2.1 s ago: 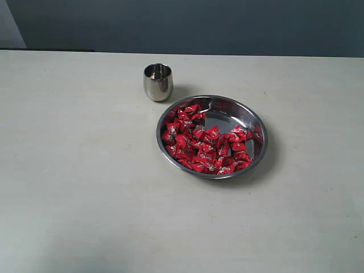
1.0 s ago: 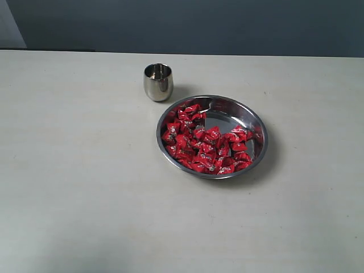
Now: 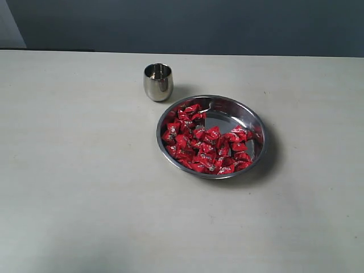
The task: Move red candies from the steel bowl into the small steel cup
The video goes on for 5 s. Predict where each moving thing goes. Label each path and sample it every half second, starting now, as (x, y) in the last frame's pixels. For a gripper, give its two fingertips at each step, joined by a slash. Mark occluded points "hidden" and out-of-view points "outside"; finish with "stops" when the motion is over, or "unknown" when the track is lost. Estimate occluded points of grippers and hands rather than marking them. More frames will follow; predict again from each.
red wrapped candy: (208, 148) (208, 148) (208, 148) (208, 148) (208, 148) (208, 148) (208, 148) (209, 146) (210, 145) (210, 138) (209, 115)
robot's right gripper: outside (221, 105)/(222, 105) (206, 130)/(220, 123) (206, 136)/(220, 129) (211, 128)/(211, 128) (209, 126)/(217, 122) (206, 137)/(219, 131) (212, 154)/(225, 149) (212, 146)/(224, 141) (217, 150)/(220, 148) (212, 117)/(213, 117)

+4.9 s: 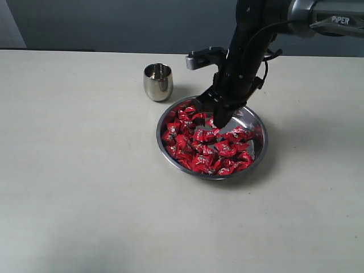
red wrapped candy: (212, 123) (200, 92) (167, 63) (156, 59) hidden hidden hidden hidden hidden hidden hidden
red wrapped candy: (210, 135) (210, 135) (210, 135) (210, 135) (210, 135) (210, 135) (210, 135) hidden (206, 133) (204, 115) (187, 77)
robot's right gripper: (216, 130)/(216, 130) (204, 95)/(204, 95) (168, 65)/(169, 65) (158, 63)/(158, 63) (153, 69)/(162, 68) (162, 56)/(171, 53) (202, 109)/(212, 105) (209, 141)/(222, 136) (210, 141)/(217, 138) (211, 124)/(219, 120) (179, 69)/(187, 66)

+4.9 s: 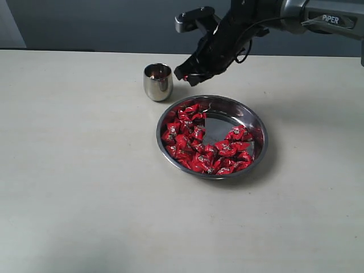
robot's right gripper: (189, 85)/(197, 81) (157, 58)/(165, 57) (152, 69)/(160, 68) (151, 70)/(160, 69) (158, 73)/(167, 71) (157, 69)/(168, 66) (154, 61)/(167, 57) (193, 91)/(204, 84) (192, 110)/(203, 104) (191, 110)/(194, 108) (186, 84)/(186, 84)

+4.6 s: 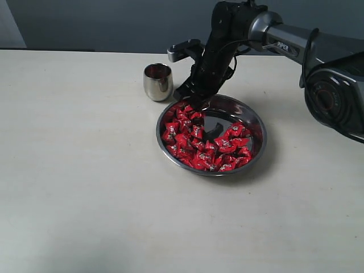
red wrapped candy: (197, 115) (198, 115) (198, 115) (198, 115) (198, 115) (198, 115) (198, 115) (197, 114) (192, 108) (179, 82) (165, 60)
robot's right gripper: (192, 109)/(193, 109) (178, 76)/(178, 76) (168, 55)/(168, 55) (160, 59)/(167, 56) (189, 83)/(196, 81) (188, 108)/(200, 104) (192, 110)/(203, 105) (193, 120)/(205, 115) (195, 112)/(201, 109) (178, 89)/(184, 86) (163, 62)/(170, 59)

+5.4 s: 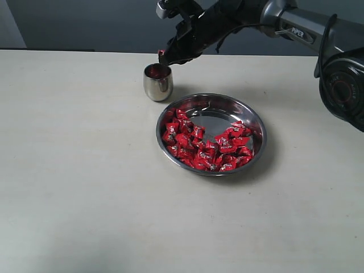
red wrapped candy: (162, 56) (159, 53) (152, 56) (152, 59) (153, 59) (154, 59) (159, 52) (174, 56) (170, 48) (165, 47) (162, 51)
robot's right gripper: (162, 62)/(168, 58) (157, 60)/(163, 55) (151, 61)/(157, 56) (151, 66)/(159, 59) (153, 65)/(159, 59) (155, 68)/(161, 61) (157, 58)/(162, 52) (177, 58)/(182, 54) (170, 41)/(175, 36) (160, 54)/(165, 48) (164, 57)/(169, 49)

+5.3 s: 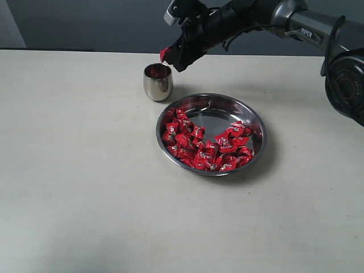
red wrapped candy: (197, 132) (197, 132) (197, 132) (197, 132) (197, 132) (197, 128) (188, 99) (167, 55) (159, 56) stops
robot's right gripper: (164, 60)/(170, 51) (161, 60)/(170, 47) (201, 92)/(209, 82) (197, 117)/(208, 109) (196, 137)/(208, 130) (193, 139)/(199, 135) (187, 94)/(191, 91) (166, 60)/(169, 56) (162, 62)/(165, 57) stops

